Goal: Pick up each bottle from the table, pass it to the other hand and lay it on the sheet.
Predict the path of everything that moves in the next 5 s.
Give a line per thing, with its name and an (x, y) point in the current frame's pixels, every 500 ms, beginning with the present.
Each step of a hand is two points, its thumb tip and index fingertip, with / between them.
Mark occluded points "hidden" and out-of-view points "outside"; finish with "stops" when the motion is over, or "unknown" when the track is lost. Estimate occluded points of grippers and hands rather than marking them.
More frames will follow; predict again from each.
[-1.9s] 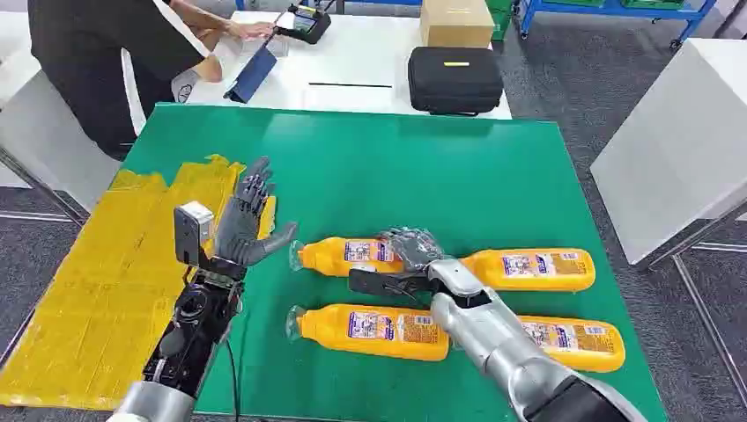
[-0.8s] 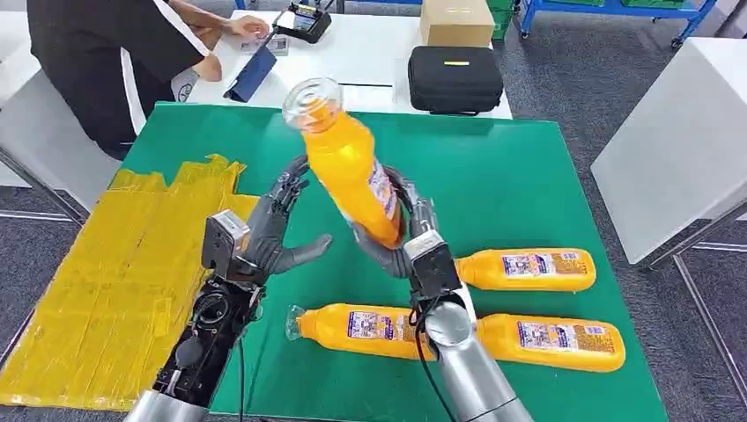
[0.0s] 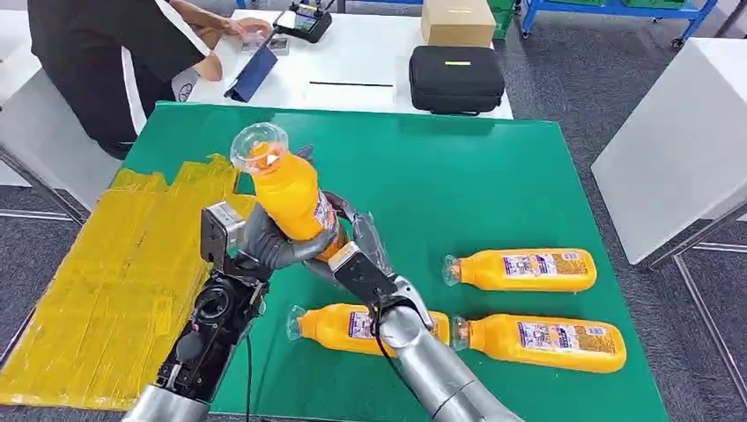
orange juice bottle: (294, 200) (303, 222) (308, 227) (311, 230) (314, 216) (304, 204) (300, 202) (291, 203) (290, 210) stops
left robot hand: (334, 233)/(310, 147) (330, 234)/(306, 146) (325, 222)/(309, 163) (323, 215)/(314, 175) (325, 210)/(317, 162) (334, 231)/(319, 145) (336, 238)/(321, 144) (331, 240)/(315, 150) (324, 235)/(307, 151) (317, 230)/(299, 146) (316, 226)/(313, 164)
right robot hand: (307, 261)/(323, 194) (302, 270)/(328, 222) (303, 270)/(332, 227) (305, 270)/(335, 230) (317, 267)/(342, 215) (318, 261)/(337, 195) (317, 260)/(334, 190) (310, 264)/(325, 195) (305, 264)/(323, 203) (307, 267)/(324, 211) (307, 267)/(326, 211)

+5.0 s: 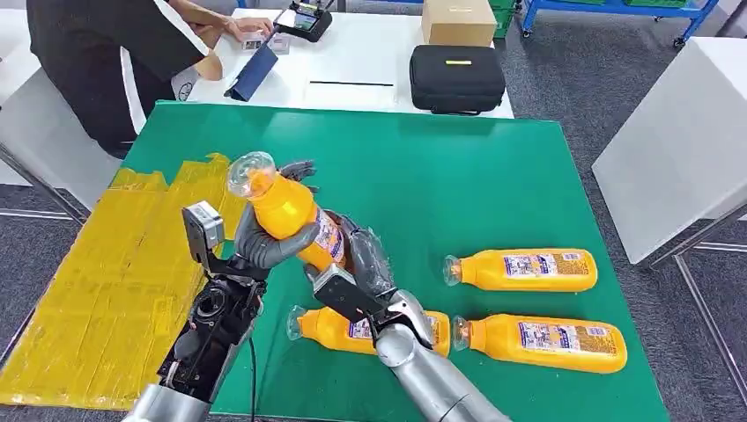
orange juice bottle: (293, 215) (293, 212) (295, 210) (250, 207) (199, 211) (161, 224) (179, 245) (189, 253) (203, 239) (202, 244) (197, 252)
left robot hand: (316, 226)/(313, 164) (316, 223)/(312, 180) (319, 222)/(315, 177) (285, 213)/(250, 176) (239, 221)/(210, 174) (199, 241)/(198, 181) (212, 260)/(219, 211) (221, 264)/(223, 215) (231, 243)/(205, 189) (237, 228)/(193, 173) (241, 223)/(195, 169)
right robot hand: (307, 267)/(326, 211) (307, 265)/(324, 207) (309, 262)/(328, 205) (348, 262)/(401, 186) (387, 267)/(458, 186) (416, 273)/(493, 198) (411, 275)/(486, 198) (397, 281)/(460, 201) (384, 307)/(412, 227) (383, 328)/(384, 250) (399, 326)/(394, 251)

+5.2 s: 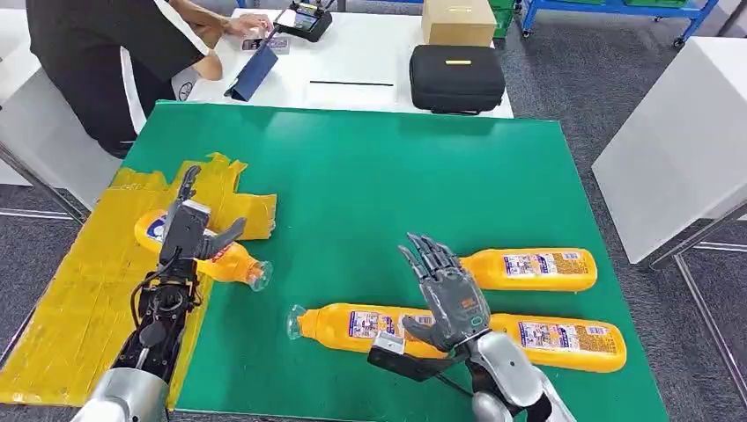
orange juice bottle: (200, 248) (197, 252) (197, 252) (199, 252) (237, 170) (261, 107) (257, 96) stops
orange juice bottle: (371, 331) (371, 331) (371, 331) (371, 330) (371, 330) (371, 331) (371, 330) (371, 327) (373, 321) (373, 314) (373, 307)
left robot hand: (244, 220)/(197, 167) (249, 213)/(204, 156) (250, 211)/(202, 152) (249, 212)/(201, 153) (250, 213)/(202, 153) (250, 211)/(204, 152) (248, 210)/(204, 152) (247, 210)/(204, 152) (246, 209)/(202, 153) (244, 209)/(200, 154) (241, 209)/(196, 155)
right robot hand: (405, 321)/(400, 247) (385, 328)/(379, 260) (373, 331)/(365, 262) (368, 326)/(372, 250) (365, 325)/(381, 242) (370, 333)/(383, 251) (381, 344)/(382, 268) (389, 350)/(385, 277) (397, 349)/(391, 281) (402, 344)/(393, 282) (404, 338)/(393, 281)
human hand on the left: outside outside (189, 31)/(175, 22) (190, 145)/(179, 164) (216, 145)/(216, 178) (235, 98)/(246, 130) (225, 85)/(227, 104) outside outside outside outside

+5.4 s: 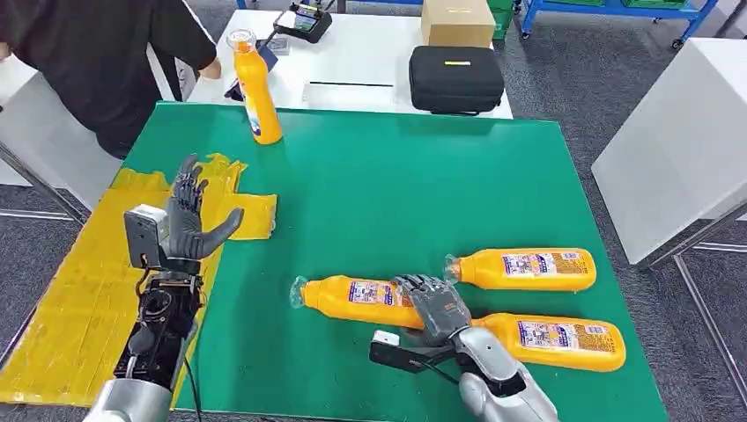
orange juice bottle: (373, 302) (375, 280) (383, 232) (410, 194) (361, 196) (329, 212) (315, 221) (312, 224) (313, 226) (309, 225) (252, 187)
left robot hand: (239, 210)/(194, 156) (237, 212)/(191, 156) (247, 217)/(204, 152) (294, 234)/(265, 146) (322, 238)/(298, 140) (323, 232)/(303, 132) (323, 227)/(312, 142) (322, 224)/(321, 166) (322, 225)/(321, 180) (323, 222)/(320, 177) (284, 198)/(240, 152)
right robot hand: (406, 333)/(393, 280) (410, 317)/(402, 261) (412, 284)/(420, 226) (410, 252)/(448, 205) (369, 252)/(400, 204) (340, 270)/(368, 217) (327, 279)/(354, 225) (324, 282)/(351, 230) (324, 283)/(351, 231) (326, 283)/(362, 217) (363, 274)/(428, 200)
human hand on the right: outside outside outside (193, 14)/(201, 20) outside outside outside outside outside outside (261, 20)/(274, 24)

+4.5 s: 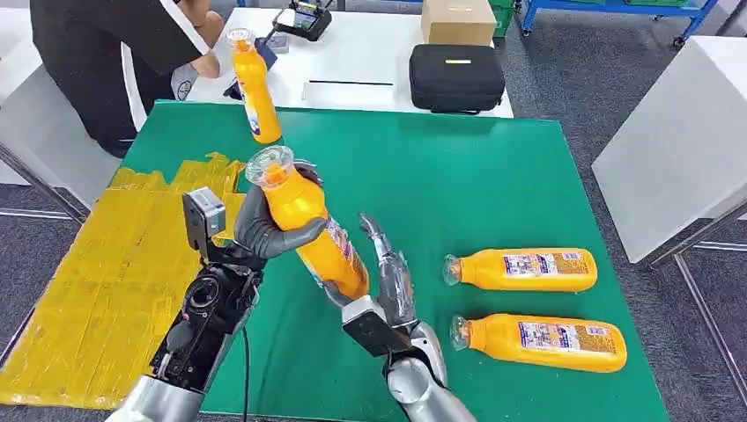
orange juice bottle: (309, 225) (252, 187) (237, 201) (221, 216) (205, 231) (204, 226) (204, 225) (205, 225) (201, 216) (185, 170) (201, 106)
left robot hand: (323, 222)/(320, 177) (284, 198)/(240, 152) (271, 216)/(242, 166) (258, 233)/(243, 180) (245, 251)/(244, 194) (261, 210)/(232, 165) (186, 188)/(189, 136) (135, 192)/(158, 120) (171, 196)/(147, 114) (215, 194)/(154, 112) (223, 193)/(160, 114)
right robot hand: (326, 283)/(362, 217) (363, 274)/(428, 200) (380, 271)/(452, 199) (398, 268)/(475, 197) (416, 265)/(498, 196) (426, 260)/(515, 196) (432, 251)/(508, 186) (456, 240)/(493, 172) (504, 239)/(507, 173) (514, 247)/(525, 192) (515, 243)/(526, 186)
human hand on the left: outside outside outside outside outside outside outside outside (198, 161)/(182, 177) (177, 159)/(156, 184) (187, 118)/(181, 136)
human hand on the right: outside (261, 20)/(274, 24) (258, 19)/(270, 23) (254, 18)/(266, 21) (251, 16)/(261, 20) outside outside (186, 21)/(196, 27) (197, 14)/(209, 19) (249, 9)/(266, 8) (249, 28)/(266, 30)

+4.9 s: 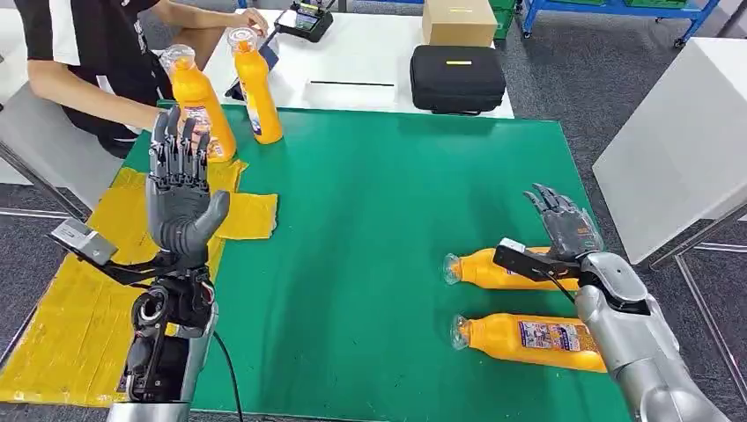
orange juice bottle: (523, 269) (523, 269) (523, 269) (523, 269) (523, 265) (524, 258) (525, 255) (525, 254) (528, 252) (530, 249) (520, 210)
left robot hand: (223, 194)/(160, 113) (222, 192)/(158, 115) (221, 192)/(159, 118) (219, 193)/(162, 121) (219, 194)/(165, 124) (221, 195)/(167, 128) (221, 195)/(168, 130) (221, 193)/(168, 131) (222, 193)/(172, 132) stops
right robot hand: (516, 247)/(525, 192) (512, 228)/(530, 162) (508, 230)/(527, 158) (502, 262)/(510, 193) (509, 276)/(510, 211) (526, 268)/(527, 210) (529, 268)/(532, 215) (529, 269)/(530, 220) (532, 269)/(532, 226) (535, 269)/(534, 230) (518, 240)/(537, 197)

